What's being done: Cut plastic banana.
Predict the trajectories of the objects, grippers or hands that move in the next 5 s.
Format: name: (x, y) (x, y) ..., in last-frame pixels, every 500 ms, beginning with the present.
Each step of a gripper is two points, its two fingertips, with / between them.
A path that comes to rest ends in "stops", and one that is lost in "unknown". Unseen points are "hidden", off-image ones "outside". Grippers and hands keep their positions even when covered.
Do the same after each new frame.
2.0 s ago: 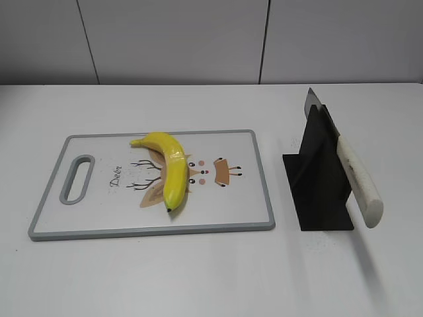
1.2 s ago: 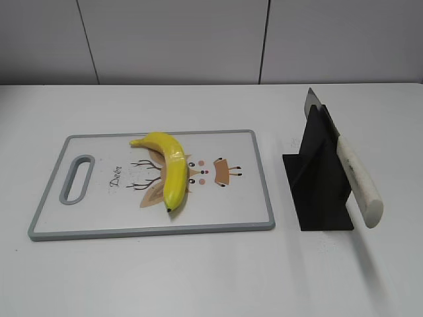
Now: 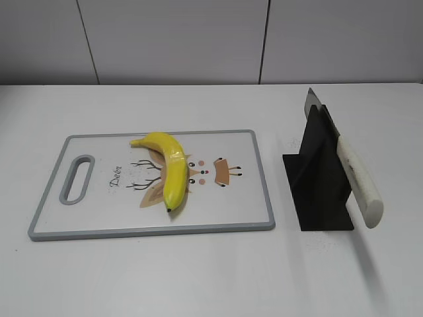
white-handled knife: (342, 155) (342, 155) (342, 155) (342, 155) (342, 155) (342, 155) (343, 154) (359, 123) (367, 58) (349, 20) (280, 9)
robot's right gripper: outside outside outside (417, 162)/outside (358, 184)/(404, 179) (333, 189)/(377, 186) (346, 205)/(360, 206) (361, 168)/(375, 169) (379, 87)/(393, 87) (359, 55)/(371, 52) (318, 35)/(322, 27)

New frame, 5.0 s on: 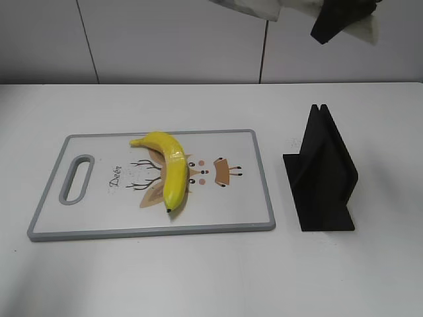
white-handled knife: (286, 7) (222, 41) (195, 80) (187, 89) (189, 105) (192, 126) (195, 147) (197, 120) (200, 99) (203, 87) (212, 70)
robot's left gripper: outside outside/(8, 48) (86, 43)/(87, 76) (127, 70)/(128, 92) (132, 101)/(132, 101) (146, 148)/(146, 148) (150, 152)/(150, 152) (150, 147)/(150, 147) (141, 86)/(141, 86) (143, 66)/(148, 90) (69, 11)/(99, 37)
robot's right gripper: (319, 36)/(325, 29) (281, 71)/(281, 63) (252, 105)/(250, 97) (248, 104)/(246, 96) (244, 105)/(243, 98) (247, 153)/(246, 146) (248, 163)/(249, 157) (250, 157)/(250, 149) (258, 95)/(259, 86) (255, 94)/(255, 87) (262, 81)/(264, 74)

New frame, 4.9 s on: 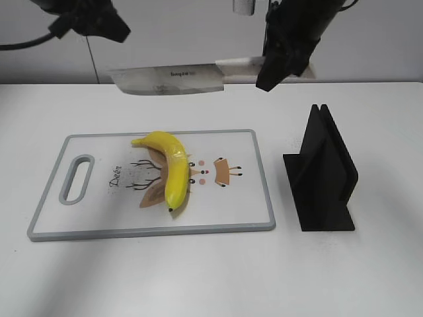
white-handled knife: (206, 76) (241, 40) (270, 29) (320, 45) (361, 79) (361, 112) (358, 138) (353, 154) (348, 164) stops
robot's left gripper: (94, 8)/(120, 36) outside/(18, 81) outside outside outside stops
robot's right gripper: (261, 86)/(262, 79) (271, 61)/(279, 57) (277, 49)/(289, 49) (346, 81)/(360, 81) (370, 113)/(385, 113) (368, 148)/(383, 148) (365, 182)/(380, 183) (355, 189)/(369, 190) (333, 178)/(383, 183) (377, 128)/outside outside

